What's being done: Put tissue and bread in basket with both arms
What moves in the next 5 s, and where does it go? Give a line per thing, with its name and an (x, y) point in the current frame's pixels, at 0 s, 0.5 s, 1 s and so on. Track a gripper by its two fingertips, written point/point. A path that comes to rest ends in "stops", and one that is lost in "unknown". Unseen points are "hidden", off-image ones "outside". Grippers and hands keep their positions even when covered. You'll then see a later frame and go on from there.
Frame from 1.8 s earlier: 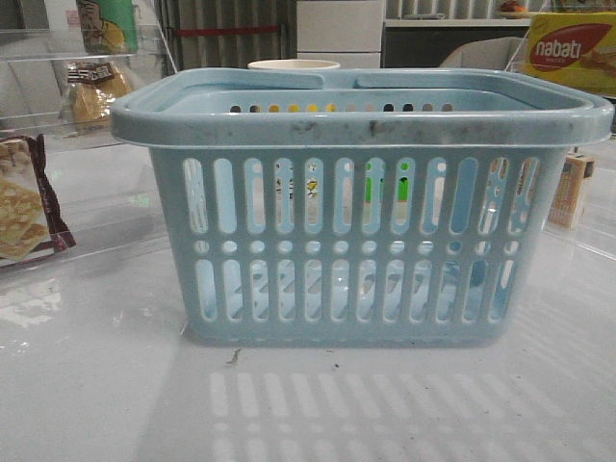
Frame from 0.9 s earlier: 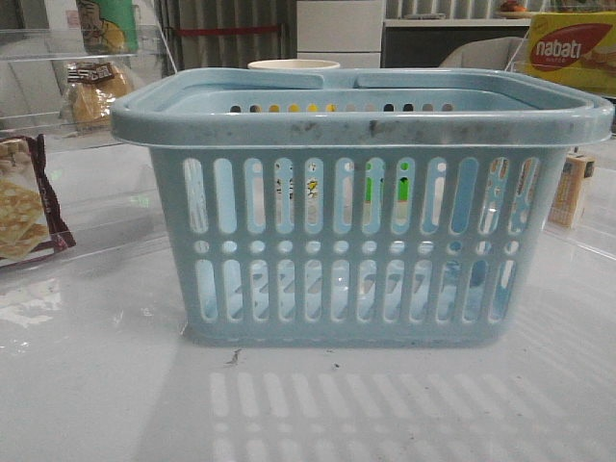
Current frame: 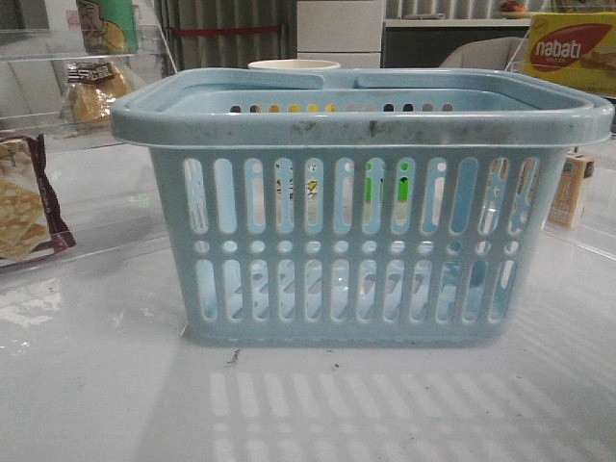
black tissue pack: hidden hidden hidden hidden hidden hidden hidden (407, 124) (434, 291) stops
robot's left gripper: outside outside outside outside outside outside outside outside outside outside/(38, 46) (60, 63)/(109, 64)
robot's right gripper: outside outside outside outside outside outside outside/(579, 1) (424, 41)/(480, 49) outside outside outside

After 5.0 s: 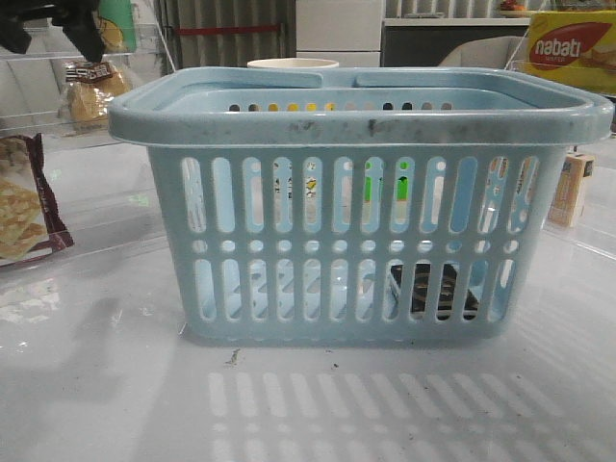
bread in clear wrapper: (97, 95) (131, 64) (166, 32) (200, 1) (262, 108) (293, 254) (311, 269) stops
robot's left gripper: (59, 62)/(108, 63) (74, 97)/(115, 96) (88, 72)/(99, 71) outside (287, 49)/(309, 52) outside outside outside outside outside outside

